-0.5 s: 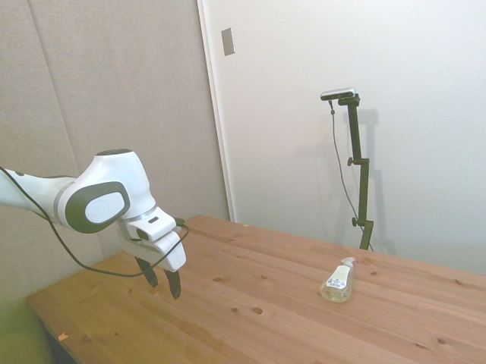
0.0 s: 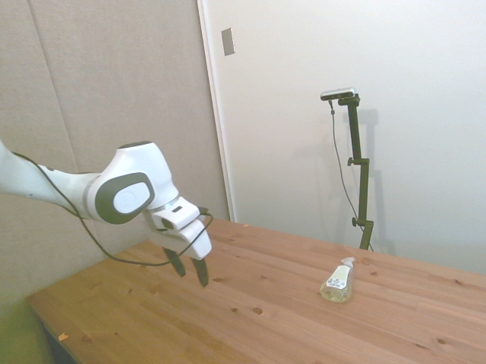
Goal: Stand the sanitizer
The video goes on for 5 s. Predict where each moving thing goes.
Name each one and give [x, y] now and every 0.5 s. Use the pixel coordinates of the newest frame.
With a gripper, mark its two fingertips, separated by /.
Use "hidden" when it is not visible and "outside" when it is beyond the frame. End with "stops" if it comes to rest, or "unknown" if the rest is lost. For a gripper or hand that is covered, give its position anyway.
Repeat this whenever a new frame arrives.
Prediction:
clear sanitizer pump bottle: [339, 283] [339, 283] [339, 283] [339, 283] [339, 283] [339, 283] [337, 283] [336, 283] [329, 264] [317, 231] [290, 243]
gripper: [204, 282]/[184, 273] [273, 258]/[253, 250] [326, 258]/[305, 249] [347, 256]/[326, 248] [358, 269]/[337, 260] [362, 272]/[341, 263] [357, 271]/[341, 264] [355, 272]/[346, 267] [347, 240]/[341, 237] [319, 209]/[315, 208] [284, 220]/[280, 218]

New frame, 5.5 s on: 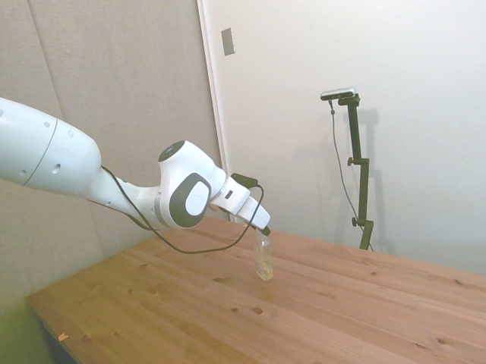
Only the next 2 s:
gripper: [266, 231]/[262, 229] [264, 238]/[261, 236] [265, 242]/[258, 238] [266, 242]/[252, 234] [254, 246]/[235, 236]

